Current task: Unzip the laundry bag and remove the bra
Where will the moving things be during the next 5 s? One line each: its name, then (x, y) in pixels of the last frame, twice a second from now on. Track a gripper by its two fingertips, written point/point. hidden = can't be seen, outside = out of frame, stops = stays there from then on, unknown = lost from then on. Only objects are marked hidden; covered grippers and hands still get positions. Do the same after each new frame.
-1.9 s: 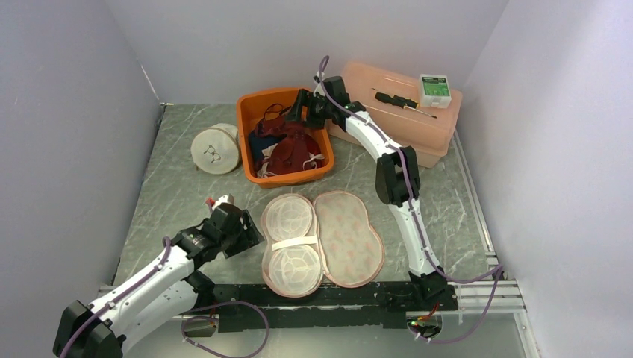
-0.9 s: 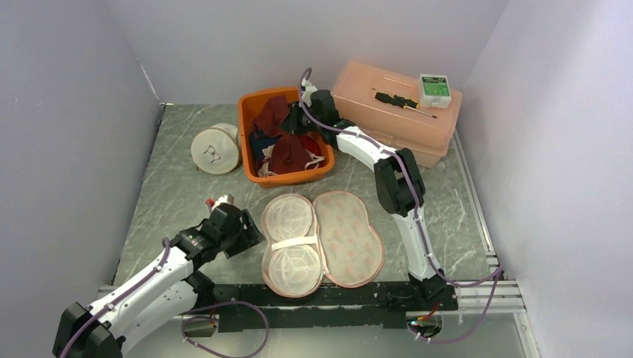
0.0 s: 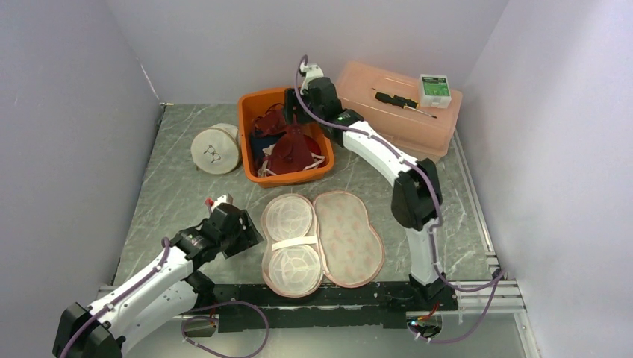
robot's left gripper: (244, 247)/(261, 238) (244, 244)/(262, 235) (244, 244)/(262, 236) (252, 242)/(270, 235) (258, 242)/(276, 238) (266, 240)/(282, 237) (276, 232)/(292, 229) (273, 230)/(289, 228) (299, 224)/(314, 223) (304, 232)/(318, 231) (298, 221)/(315, 220)
robot's right gripper: (283, 113)/(300, 110) (284, 137)/(287, 137) (285, 146)/(297, 145) (314, 157)/(332, 155) (355, 223)/(373, 226) (370, 229)/(383, 233) (375, 230)/(375, 230) (381, 217)/(381, 217) (377, 212)/(378, 212) (359, 213)/(359, 213) (346, 216)/(347, 216)

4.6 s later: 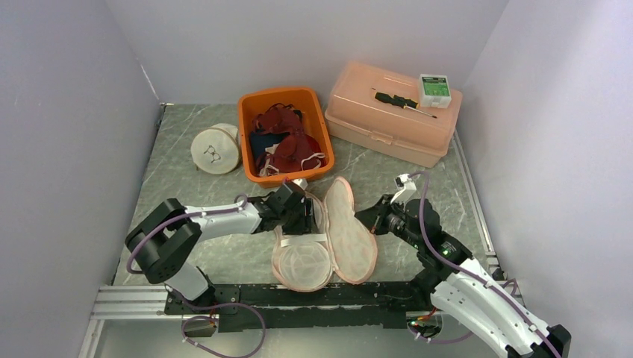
pink patterned laundry bag: (323, 238) (317, 239) (311, 239) (311, 240) (307, 239) (305, 241) (303, 243) (301, 243) stops
robot's left gripper: (303, 232)/(318, 231) (294, 219)/(313, 217) (302, 215)/(322, 204) (321, 212)/(328, 207) (315, 211)/(315, 211) (296, 224)/(296, 224) (284, 227)/(284, 227) (269, 234)/(275, 233) (271, 211)/(281, 209) (277, 232)/(278, 231) (275, 224)/(276, 224)
robot's right gripper: (356, 214)/(356, 214) (342, 217)/(342, 216) (329, 218)/(329, 218) (328, 218)/(328, 218) (324, 218)/(336, 210) (325, 228)/(336, 222) (324, 233)/(336, 228) (324, 235)/(336, 229) (324, 231)/(335, 226) (321, 240)/(329, 235) (310, 245)/(315, 239)

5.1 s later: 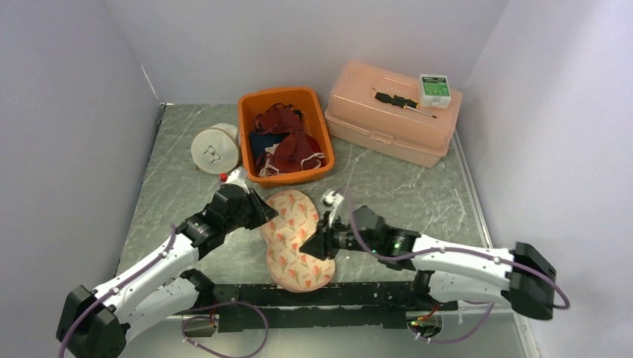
pink patterned laundry bag: (297, 241) (296, 241) (299, 240) (310, 236) (315, 237) (315, 237) (316, 237) (318, 238) (312, 240) stops
robot's left gripper: (274, 214)/(277, 213) (268, 233)/(269, 232) (269, 233)/(272, 232) (267, 225)/(279, 220) (275, 220)/(286, 216) (267, 221)/(280, 216) (269, 220)/(281, 215) (273, 212)/(273, 212) (263, 220)/(263, 220) (257, 238)/(257, 238) (258, 239)/(258, 239)
robot's right gripper: (300, 249)/(303, 245) (292, 275)/(295, 271) (306, 273)/(309, 269) (324, 257)/(341, 251) (341, 244)/(361, 247) (339, 240)/(359, 241) (342, 241)/(361, 242) (338, 241)/(358, 241) (338, 238)/(358, 238) (349, 242)/(370, 248) (344, 247)/(363, 254)

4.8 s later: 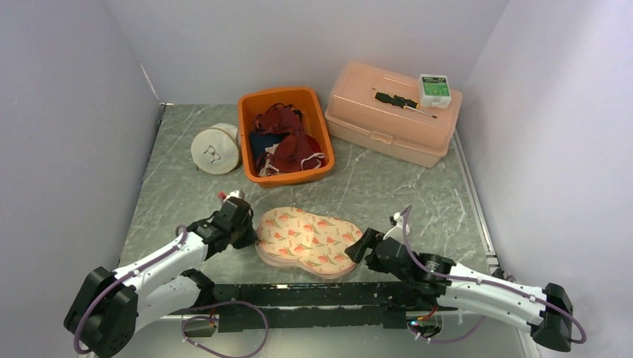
pink patterned laundry bag: (310, 242) (309, 241) (325, 230) (341, 218) (359, 205) (375, 193) (388, 185) stops
robot's left gripper: (258, 239)/(258, 239) (258, 239)/(258, 239) (258, 239)/(258, 239) (257, 231)/(270, 226) (260, 229)/(273, 224) (267, 226)/(279, 222) (270, 226)/(282, 222) (271, 226)/(283, 222) (274, 226)/(285, 222) (274, 226)/(285, 222) (264, 220)/(276, 215)
robot's right gripper: (347, 249)/(366, 256) (343, 247)/(355, 253) (358, 243)/(358, 243) (382, 222)/(382, 222) (411, 205)/(411, 205) (418, 190)/(418, 190) (432, 179)/(442, 185) (392, 157)/(402, 162) (362, 177)/(365, 180) (359, 183)/(364, 189) (347, 161)/(361, 162)

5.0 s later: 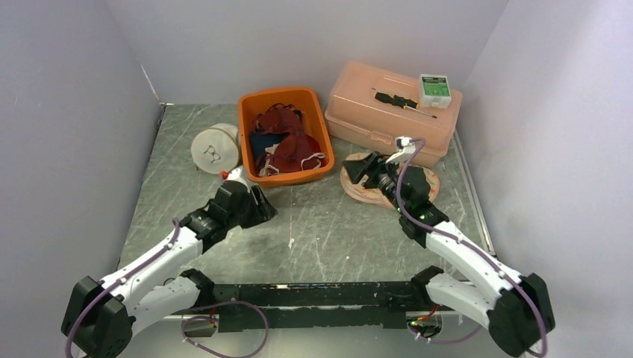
white round laundry bag: (217, 148) (217, 148) (217, 148) (217, 148) (217, 149) (218, 150) (250, 146) (295, 190) (324, 236) (311, 236) (319, 233)
robot's left gripper: (262, 216)/(276, 211) (211, 172)/(227, 156) (197, 155)/(211, 133) (209, 148)/(220, 125) (215, 144)/(230, 127) (220, 142)/(220, 142) (219, 121)/(219, 121) (282, 176)/(282, 176) (309, 222)/(309, 222) (313, 225)/(313, 225) (313, 229)/(338, 231)
robot's right gripper: (344, 162)/(359, 162) (335, 208)/(349, 207) (334, 219)/(345, 215) (337, 218)/(348, 214) (338, 221)/(350, 216) (340, 221)/(352, 216) (343, 221)/(355, 216) (353, 214)/(366, 208) (369, 218)/(381, 215) (365, 219)/(379, 220) (354, 228)/(367, 228)

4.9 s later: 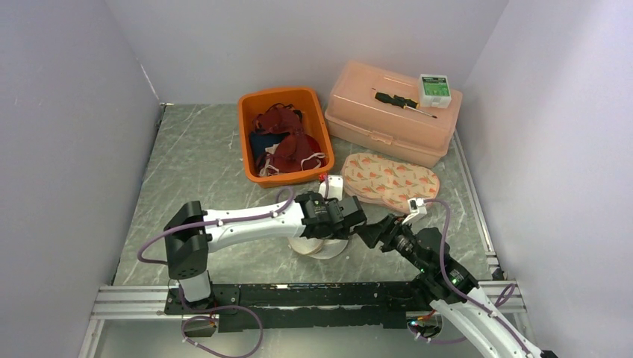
white round laundry bag: (319, 233) (318, 231) (316, 229) (315, 228) (322, 231) (324, 241) (324, 249) (324, 254) (320, 237) (313, 226) (306, 221)
robot's left gripper: (314, 228)/(339, 230) (278, 217)/(303, 220) (269, 216)/(295, 220) (266, 211)/(293, 214) (285, 212)/(308, 221) (310, 207)/(324, 223) (316, 221)/(321, 241) (321, 238)/(321, 240) (314, 228)/(314, 228) (306, 221)/(306, 221) (294, 214)/(294, 214)
robot's right gripper: (355, 227)/(368, 227) (342, 238)/(352, 235) (320, 239)/(331, 235) (320, 233)/(330, 231) (341, 232)/(341, 232) (341, 246)/(341, 246) (341, 257)/(342, 256) (341, 258)/(341, 258) (340, 239)/(353, 225) (340, 224)/(354, 220) (330, 225)/(339, 229)

